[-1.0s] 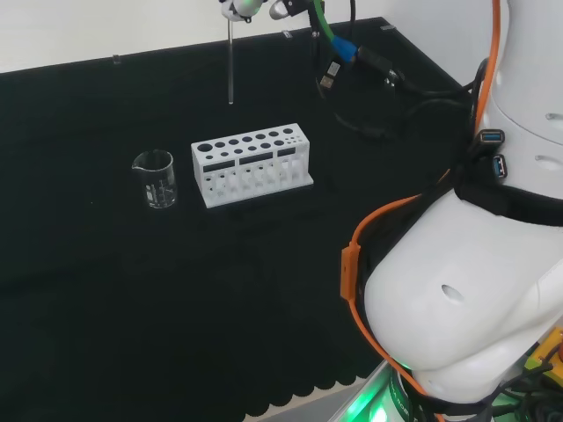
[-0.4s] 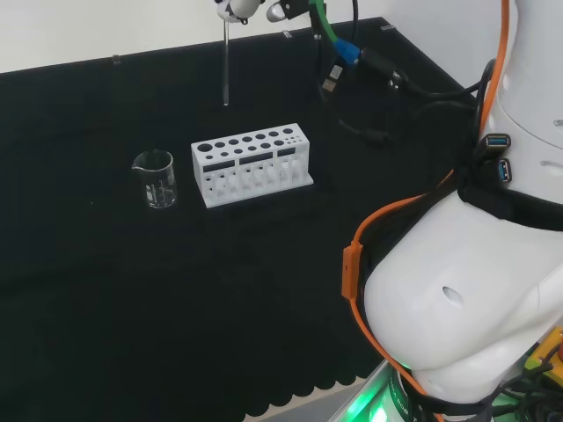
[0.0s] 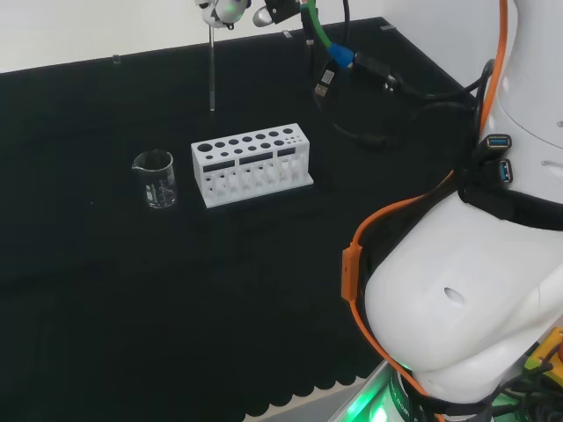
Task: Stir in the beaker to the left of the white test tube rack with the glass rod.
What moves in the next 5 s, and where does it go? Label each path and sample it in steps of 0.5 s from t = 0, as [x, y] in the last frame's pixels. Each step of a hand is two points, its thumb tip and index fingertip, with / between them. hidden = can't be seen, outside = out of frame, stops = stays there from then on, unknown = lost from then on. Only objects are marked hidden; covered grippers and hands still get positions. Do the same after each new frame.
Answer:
glass rod: [212, 62] [194, 69] [170, 75] [103, 101] [145, 89] [158, 89] [160, 92] [156, 95] [151, 104] [150, 115] [152, 127]
robot hand: [221, 18]/[209, 20] [204, 25]/[193, 26] [177, 31]/[165, 33] [111, 53]/[98, 56] [152, 44]/[140, 47] [166, 45]/[154, 47] [169, 48]/[156, 50] [164, 52]/[152, 55] [157, 60]/[145, 63] [157, 71]/[144, 74] [158, 82]/[146, 86]

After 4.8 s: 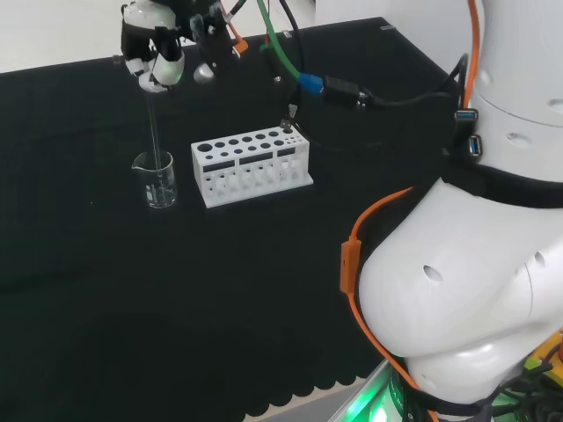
glass rod: [153, 124] [150, 131] [146, 136] [150, 139] [150, 140] [142, 136] [148, 128] [163, 125] [168, 130] [149, 142] [148, 135]
robot hand: [159, 80]/[147, 84] [157, 86]/[144, 90] [152, 91]/[140, 95] [156, 93]/[144, 98] [157, 95]/[144, 99] [147, 91]/[134, 95] [153, 83]/[140, 87] [175, 81]/[163, 84] [180, 86]/[168, 90] [157, 97]/[143, 101] [155, 90]/[141, 95]

